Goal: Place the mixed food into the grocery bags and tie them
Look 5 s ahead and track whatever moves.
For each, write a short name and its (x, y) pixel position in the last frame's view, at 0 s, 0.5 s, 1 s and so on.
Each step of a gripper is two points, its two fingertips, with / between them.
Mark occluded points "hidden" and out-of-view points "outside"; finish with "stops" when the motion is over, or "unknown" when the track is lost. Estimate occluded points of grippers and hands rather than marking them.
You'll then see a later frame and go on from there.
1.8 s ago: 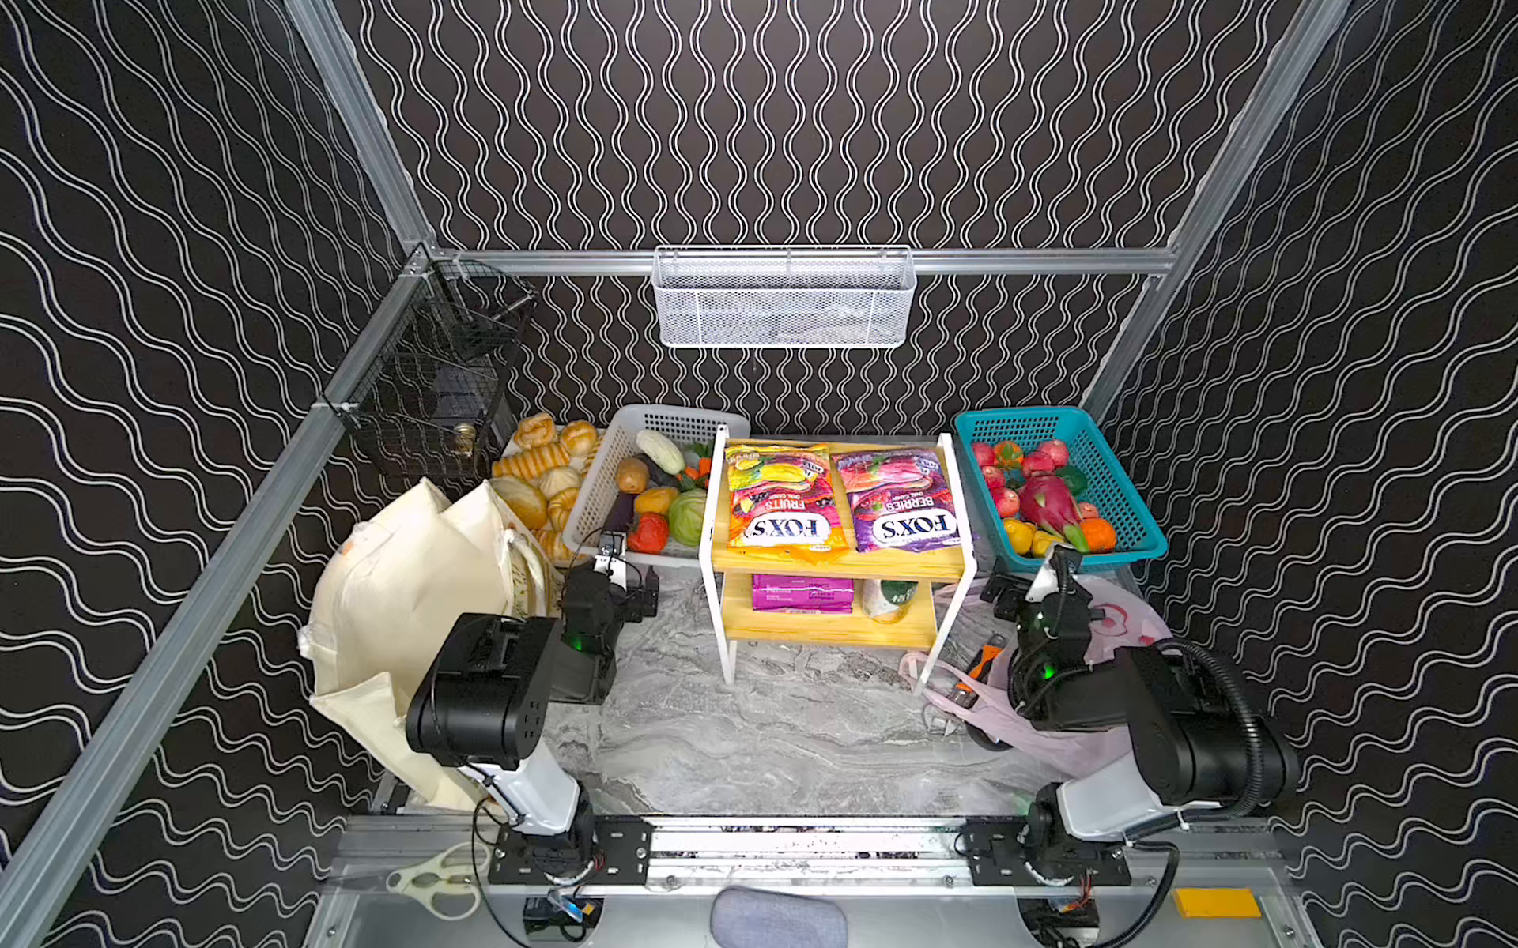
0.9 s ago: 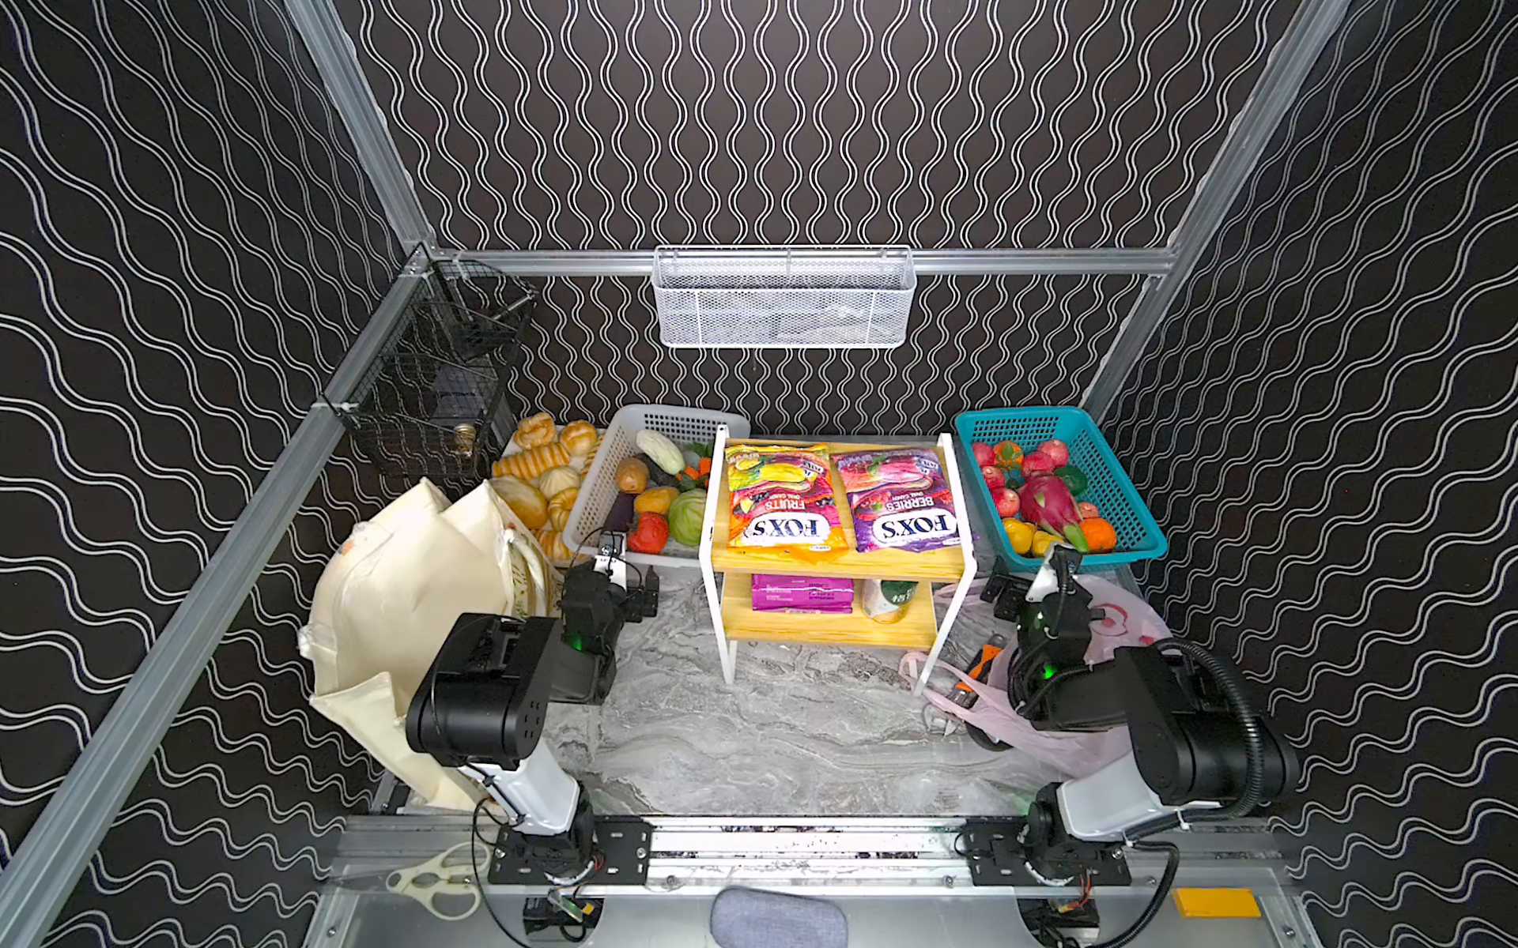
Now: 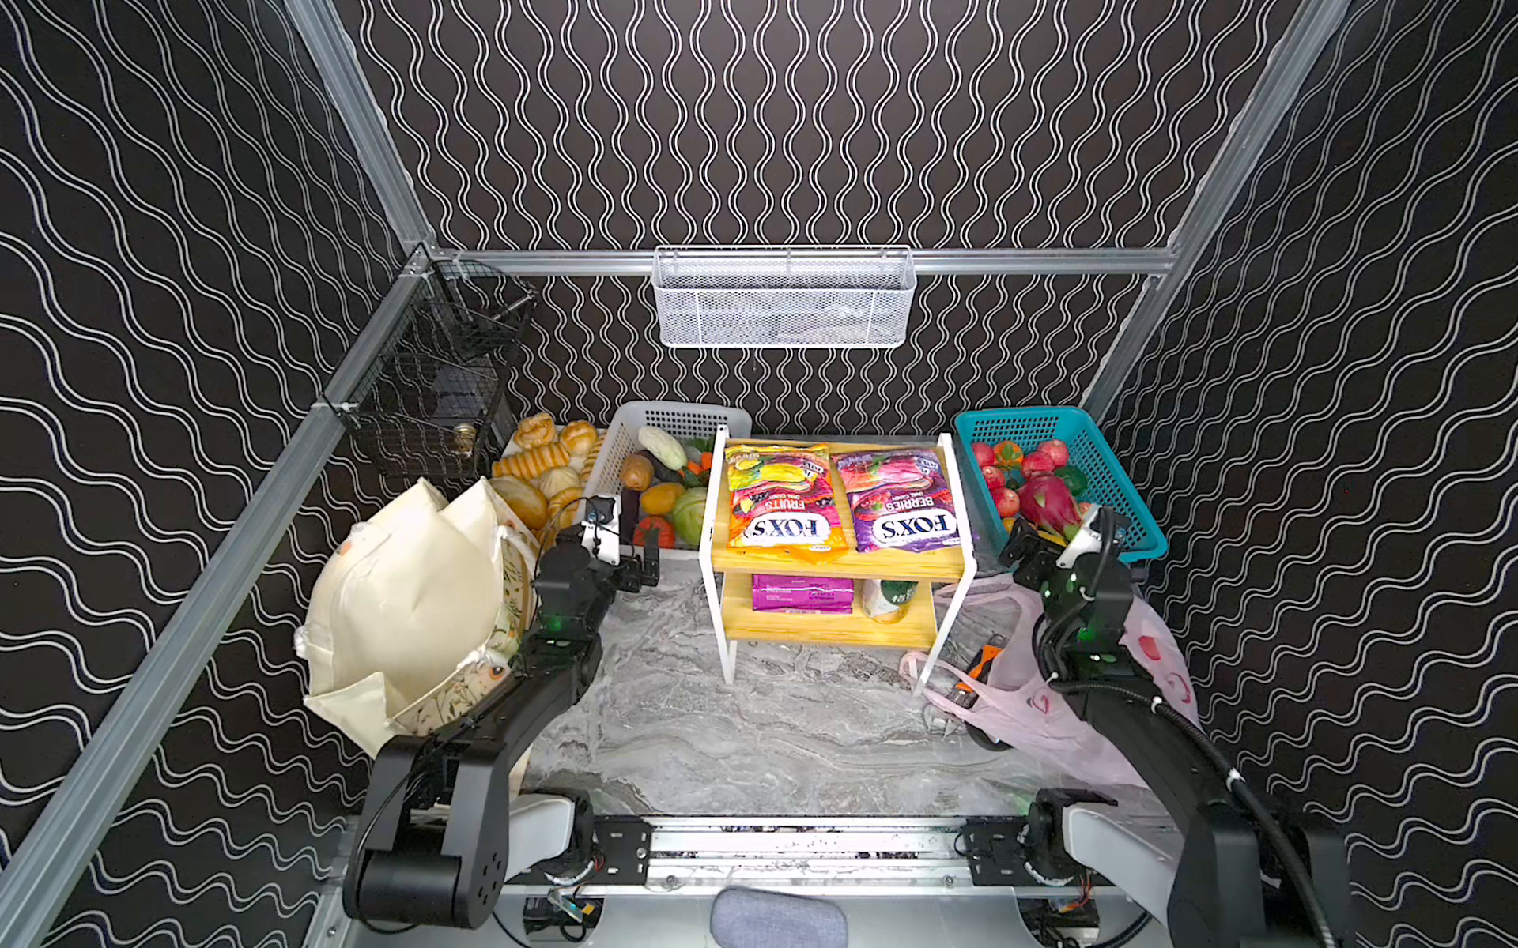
two-tier wooden shelf: (837, 555) (837, 555) (837, 555) (842, 550) (845, 543) (847, 520) (850, 487) (848, 456) (845, 441) stops
green and white can: (887, 590) (887, 590) (887, 590) (890, 583) (893, 574) (894, 555) (896, 518) (893, 479) (888, 458) stops
magenta snack packet: (802, 576) (802, 576) (802, 576) (804, 572) (809, 564) (814, 538) (817, 501) (818, 468) (816, 451) stops
orange Fox's candy bag: (783, 500) (783, 500) (783, 500) (786, 497) (790, 490) (797, 461) (802, 424) (802, 394) (802, 375) stops
purple Fox's candy bag: (899, 500) (899, 500) (899, 500) (900, 493) (902, 484) (908, 465) (908, 429) (901, 393) (897, 375) stops
robot's left gripper: (596, 521)/(656, 531) (606, 526)/(663, 525) (625, 616)/(670, 605) (655, 655)/(694, 646) (705, 629)/(730, 627) (728, 578)/(746, 575) (734, 540)/(752, 536) (743, 515)/(759, 511) (737, 496)/(754, 491) (732, 496)/(750, 489) (665, 471)/(709, 467)
robot's right gripper: (1019, 522)/(1076, 546) (999, 592)/(1046, 629) (954, 669)/(988, 706) (924, 661)/(944, 695) (926, 638)/(944, 673) (932, 615)/(951, 645) (925, 565)/(944, 591) (919, 517)/(938, 540) (915, 498)/(933, 521) (920, 490)/(940, 513) (946, 514)/(974, 539)

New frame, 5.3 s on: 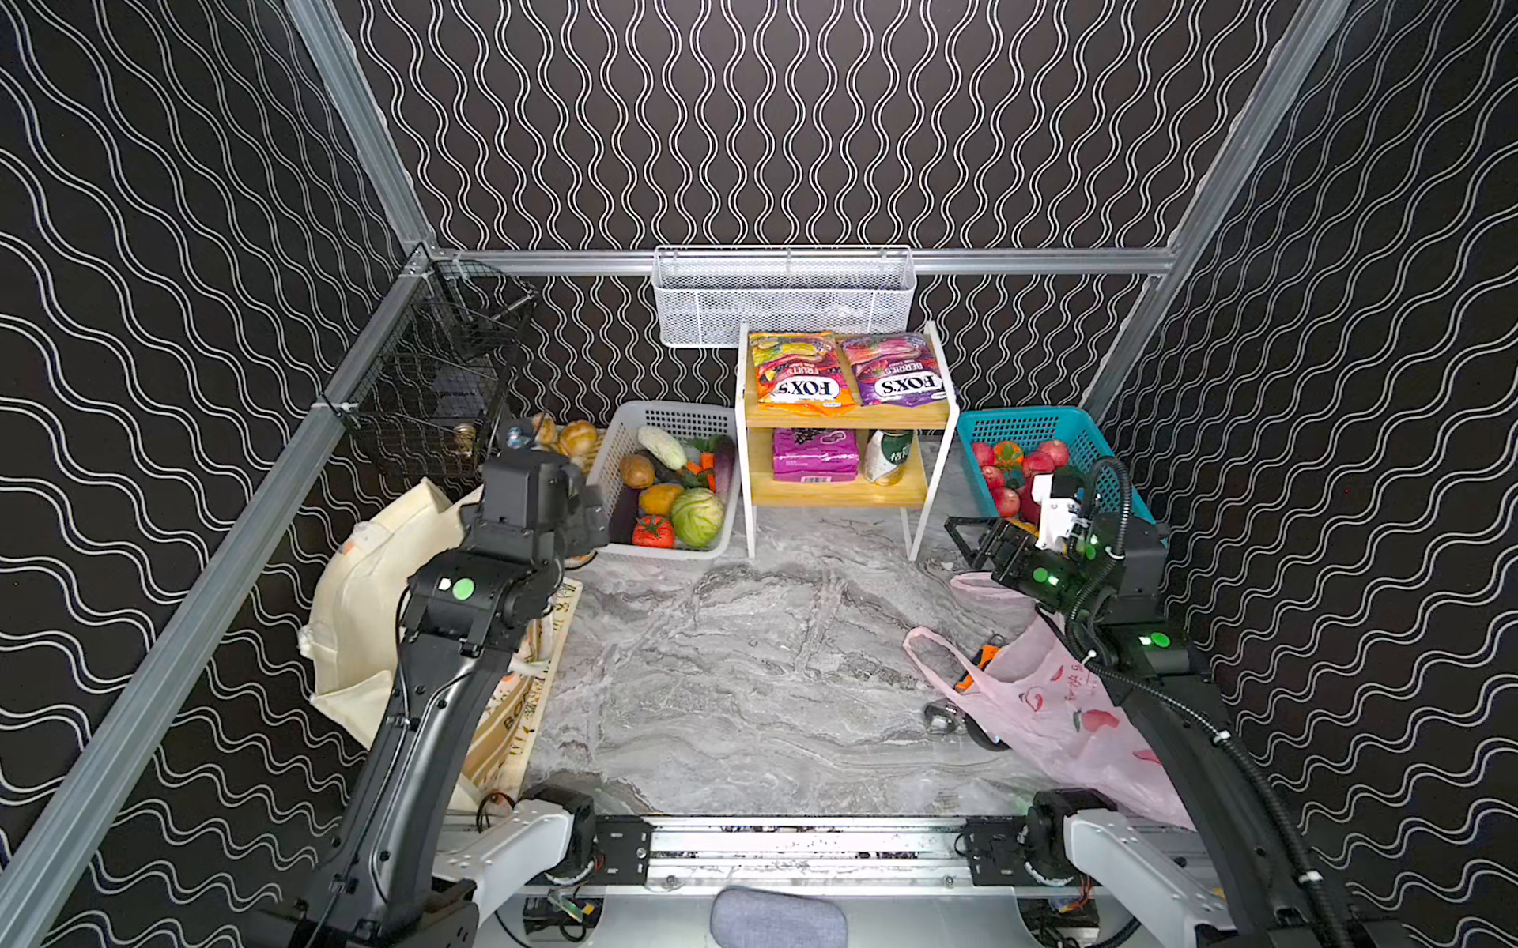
cream tote bag: (436, 638) (446, 638) (536, 642) (681, 647) (733, 640) (719, 624) stops
robot's left gripper: (502, 511)/(583, 500) (547, 591)/(549, 591) (616, 603)/(618, 603) (747, 583)/(753, 581) (783, 524)/(818, 525) (611, 536)/(665, 527) (671, 574)/(681, 572) (656, 584)/(667, 580) (630, 553)/(669, 545) (597, 508)/(653, 504) (589, 494)/(658, 495)
robot's right gripper: (948, 522)/(979, 538) (929, 524)/(965, 536) (927, 520)/(964, 531) (868, 562)/(894, 573) (861, 551)/(887, 566) (800, 570)/(835, 584) (813, 569)/(819, 570) (792, 555)/(803, 556) (815, 544)/(851, 544) (881, 517)/(935, 519) (933, 512)/(978, 525)

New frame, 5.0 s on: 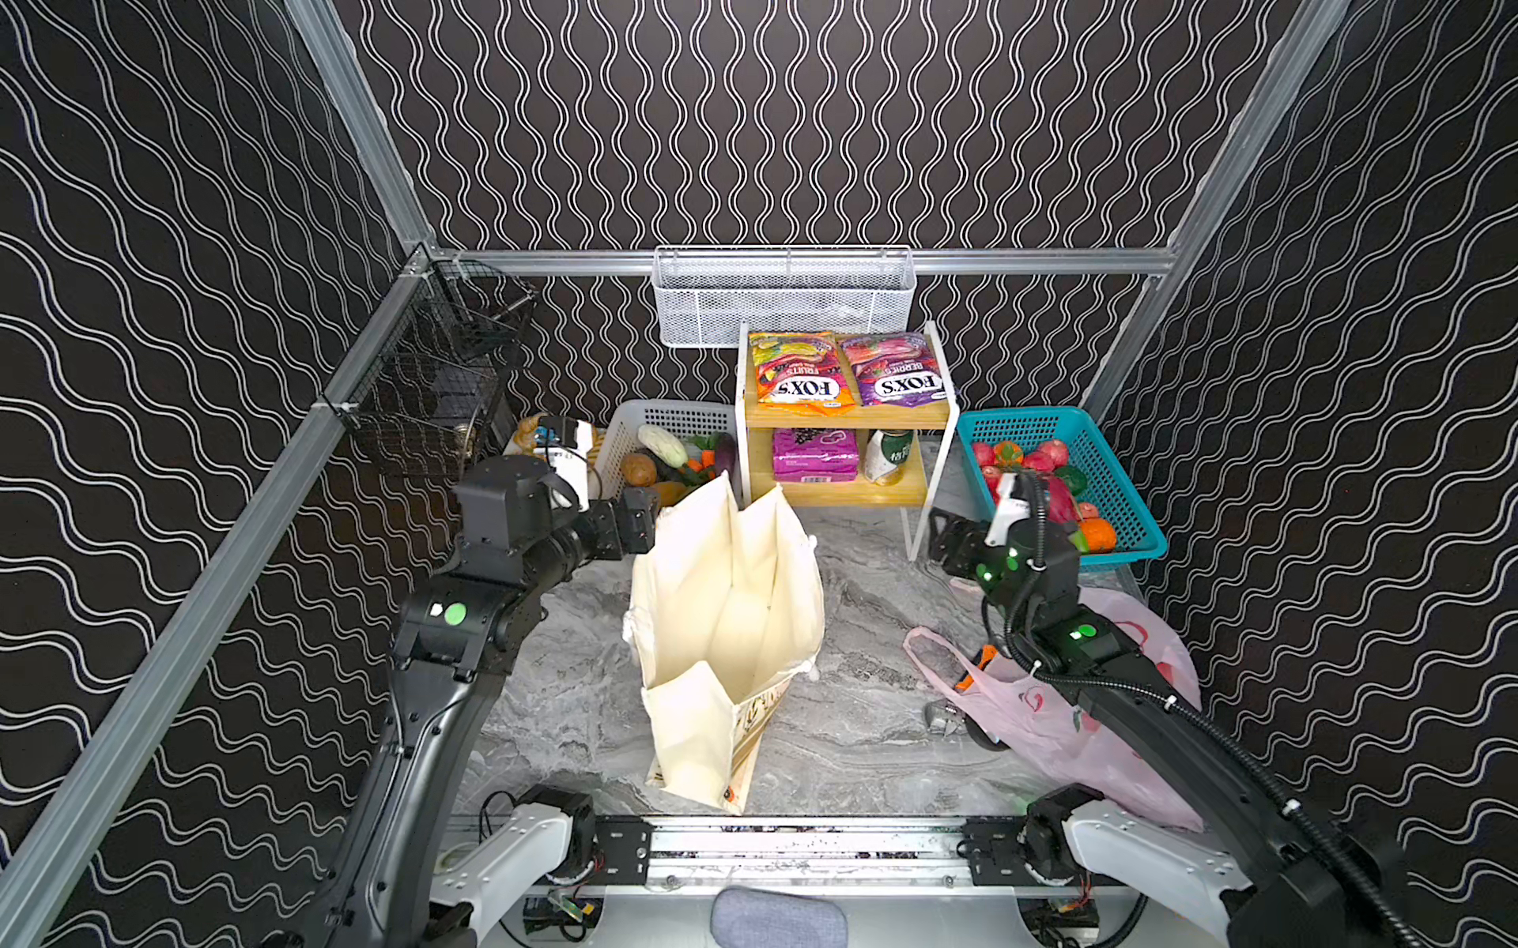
green and white can: (887, 455) (887, 455) (887, 455) (889, 455) (892, 450) (892, 453) (892, 457) (891, 458) (890, 466) (874, 493) (830, 517)
robot's left gripper: (589, 494)/(658, 495) (644, 521)/(684, 521) (652, 554)/(656, 553) (646, 555)/(650, 553) (648, 533)/(652, 531) (630, 530)/(656, 521) (617, 519)/(651, 510) (620, 517)/(655, 509) (635, 507)/(671, 504) (729, 480)/(763, 499) (802, 481)/(846, 528)
robot's right gripper: (933, 512)/(978, 525) (872, 514)/(900, 512) (866, 482)/(898, 478) (868, 467)/(908, 467) (867, 458)/(913, 460) (871, 452)/(907, 452) (870, 467)/(909, 465) (864, 466)/(907, 464) (869, 479)/(901, 475) (840, 523)/(866, 496) (819, 558)/(833, 516)

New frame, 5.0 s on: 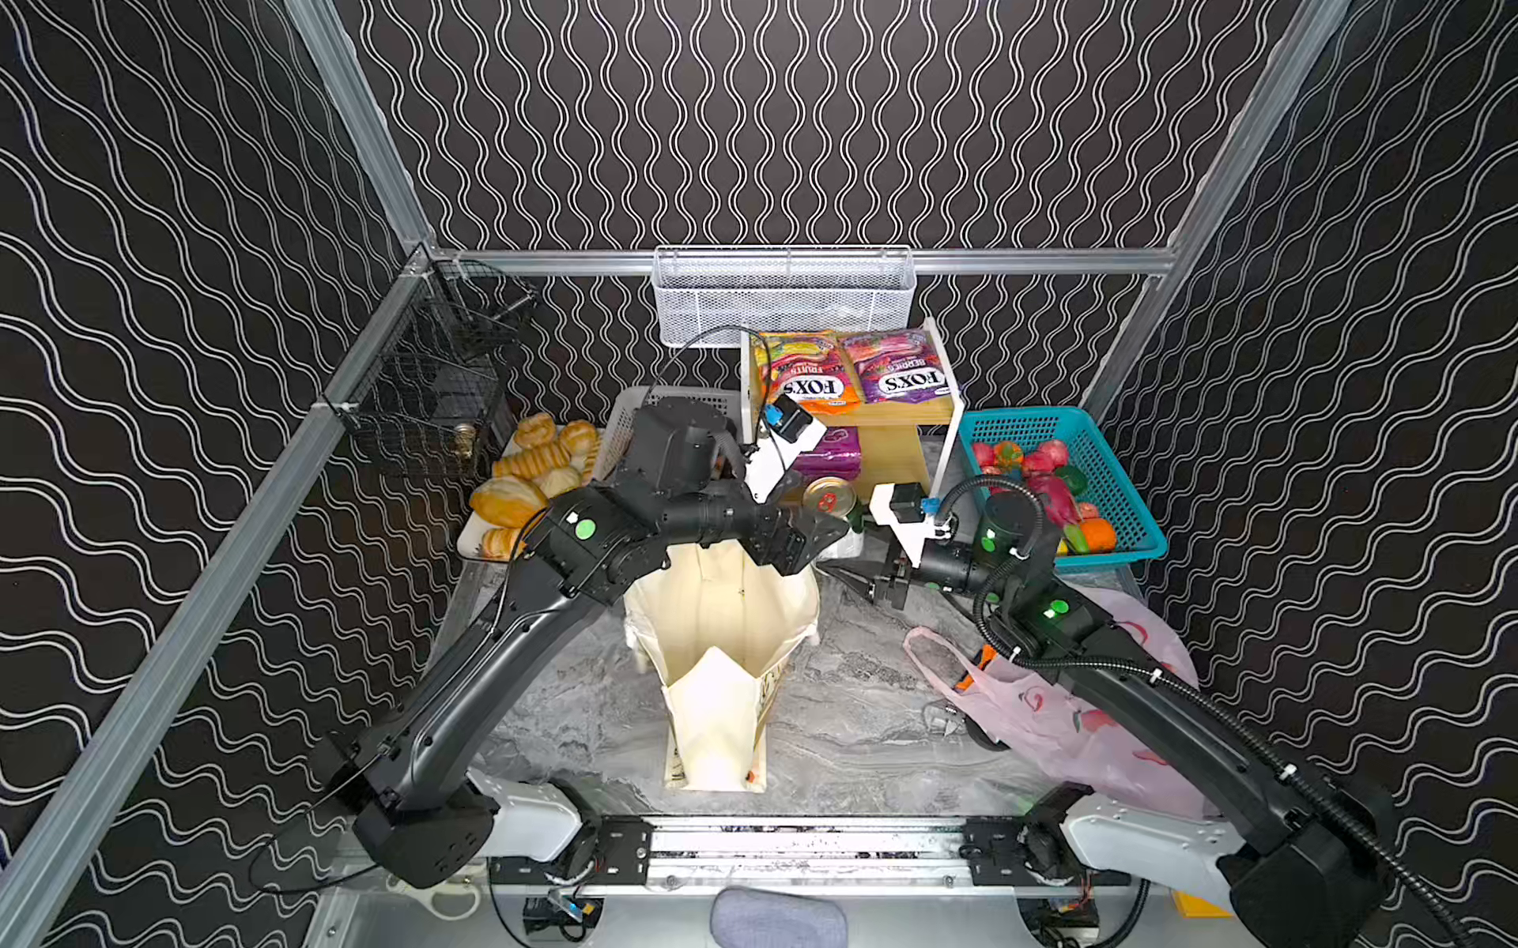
green and white can: (830, 517) (819, 532) (811, 545) (742, 531) (723, 571) (720, 591) (719, 601) stops
robot's left gripper: (802, 481)/(846, 528) (805, 506)/(838, 546) (799, 518)/(830, 553) (732, 501)/(774, 527) (702, 546)/(746, 560) (695, 567)/(738, 573) (698, 580)/(738, 583) (701, 592)/(739, 595) (700, 589)/(739, 593) (698, 555)/(750, 560) (689, 520)/(748, 526)
robot's right gripper: (819, 558)/(833, 516) (810, 573)/(824, 528) (811, 585)/(827, 526) (818, 553)/(859, 504) (800, 544)/(829, 546) (787, 550)/(807, 552) (790, 554)/(799, 555) (788, 555)/(799, 556) (794, 541)/(819, 541) (837, 520)/(862, 536) (847, 485)/(865, 507)

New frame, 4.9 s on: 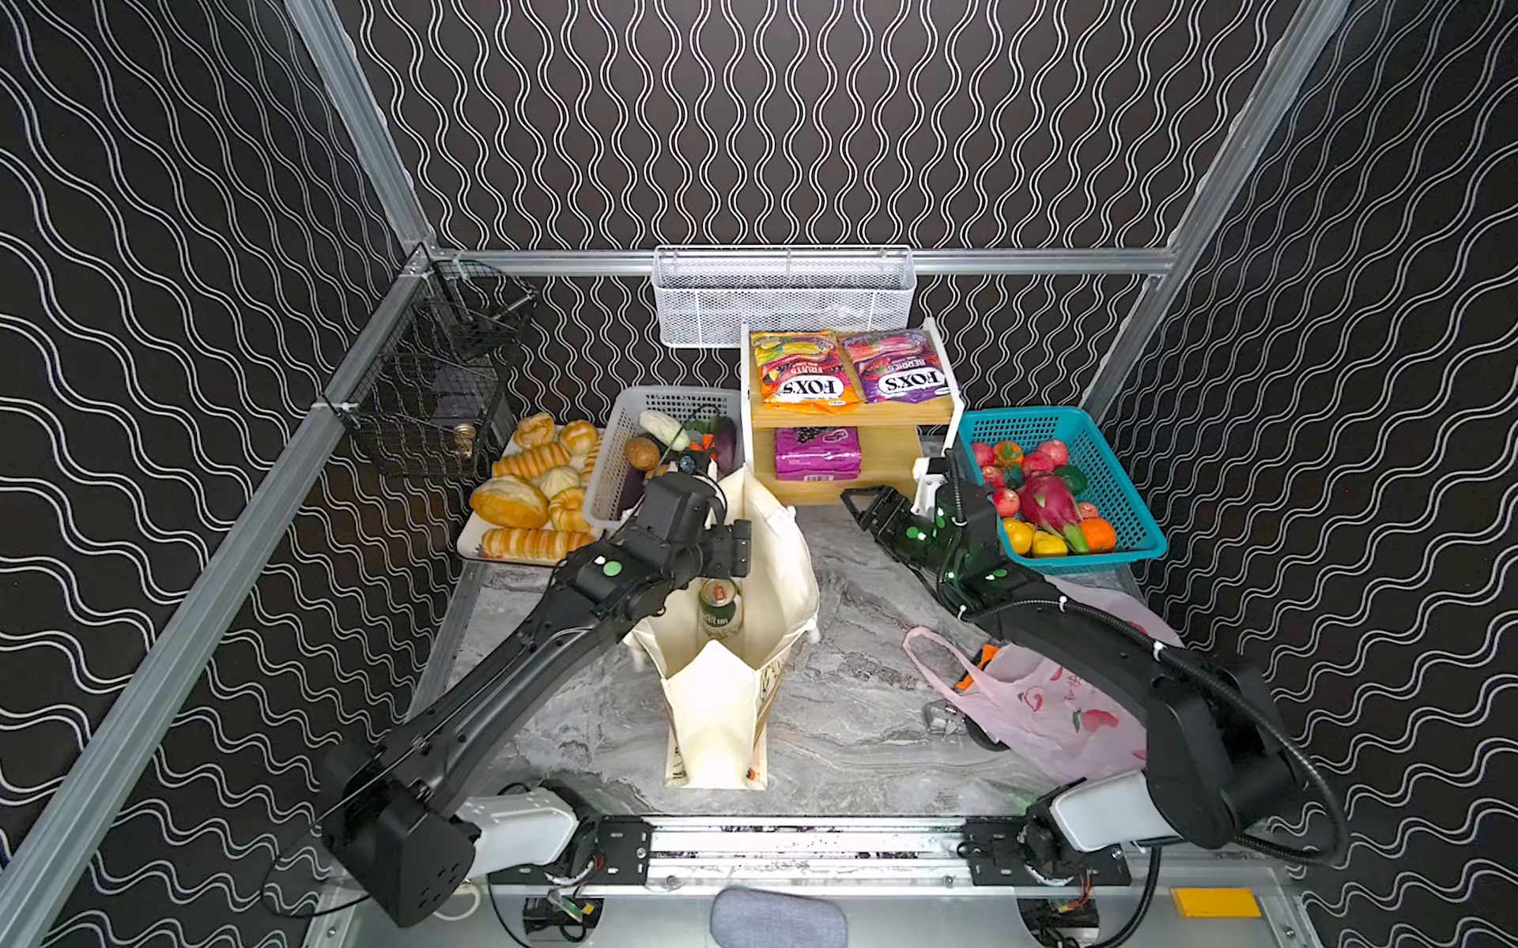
magenta snack packet: (816, 448) (825, 450) (832, 452) (835, 453) (835, 453) (836, 454) (845, 469) (849, 475) (850, 475) (857, 484) (879, 491)
robot's left gripper: (690, 528)/(748, 534) (659, 509)/(723, 517) (646, 518)/(711, 526) (648, 520)/(713, 528) (644, 518)/(710, 525) (641, 519)/(709, 526) (641, 521)/(708, 528) (642, 522)/(709, 529) (638, 523)/(705, 529) (636, 523)/(704, 530) (595, 521)/(672, 525)
robot's right gripper: (845, 494)/(864, 515) (850, 449)/(860, 476) (858, 465)/(858, 465) (883, 484)/(883, 487) (857, 460)/(858, 473) (851, 474)/(851, 478) (863, 495)/(863, 496) (862, 487)/(865, 519) (852, 481)/(855, 521) (861, 497)/(863, 509) (892, 508)/(895, 510)

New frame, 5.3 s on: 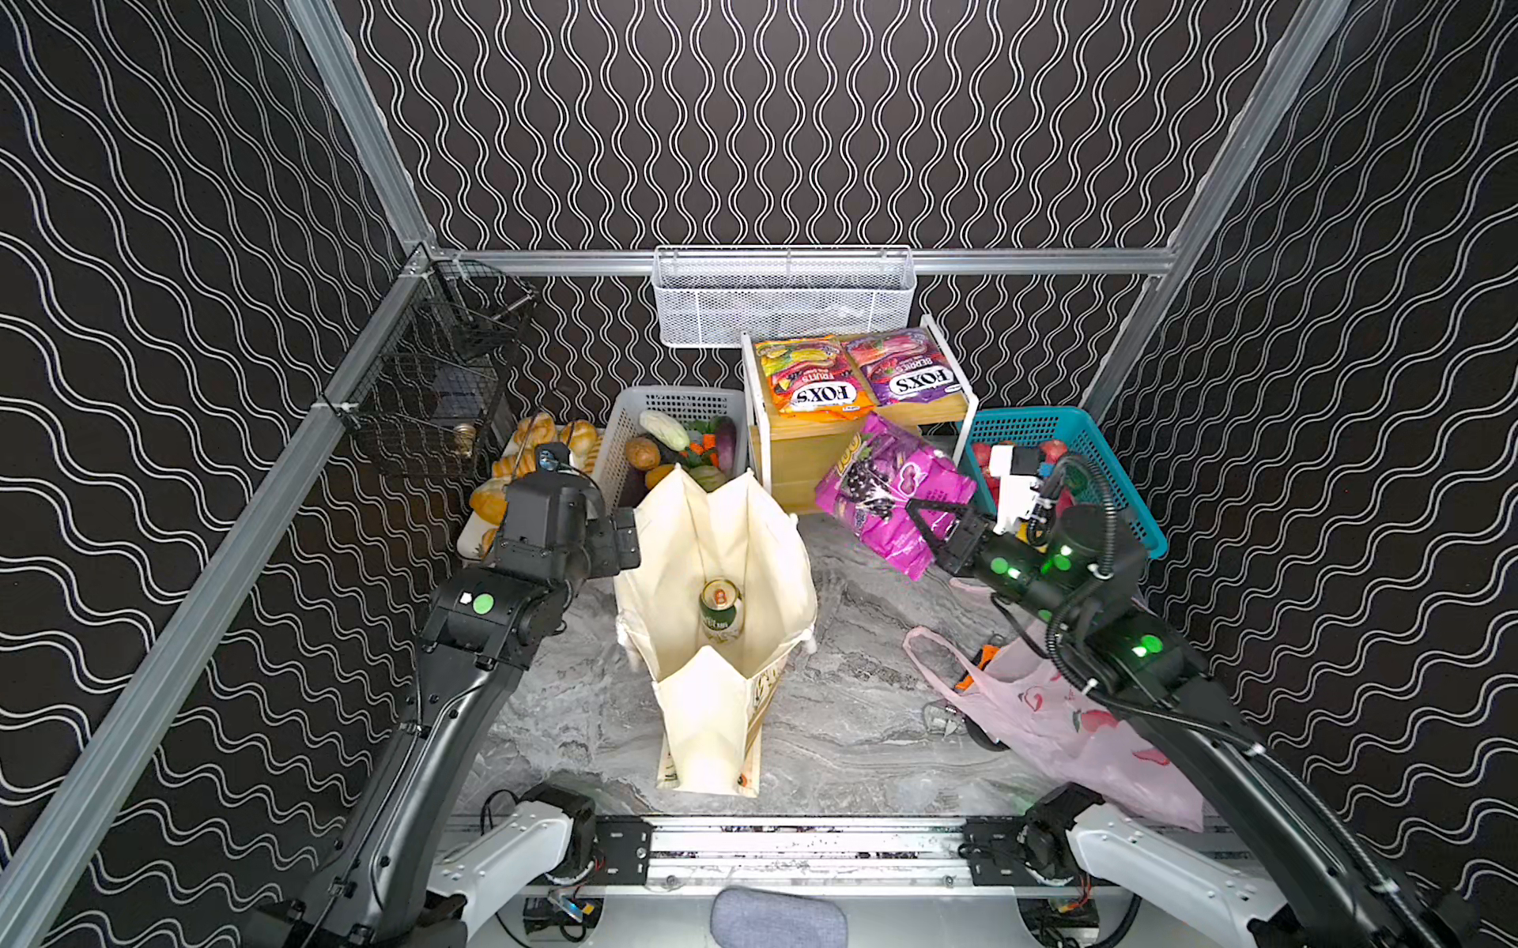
magenta snack packet: (894, 495) (805, 524) (733, 607) (717, 629) (712, 635) stops
orange Fox's candy bag: (813, 377) (813, 377) (813, 377) (813, 377) (813, 377) (811, 378) (811, 379) (809, 379) (822, 378) (796, 441) (747, 526)
robot's left gripper: (551, 530)/(626, 522) (612, 557)/(651, 554) (641, 560)/(642, 560) (641, 559)/(642, 559) (634, 557)/(635, 557) (608, 548)/(632, 545) stops
robot's right gripper: (909, 504)/(912, 505) (821, 520)/(824, 520) (723, 605)/(727, 603) (707, 668)/(721, 664) (718, 576)/(752, 563) (837, 408)/(865, 417) (835, 366)/(866, 376) (821, 369)/(847, 378) (842, 369)/(844, 370) (865, 366)/(867, 366) (750, 531)/(752, 530)

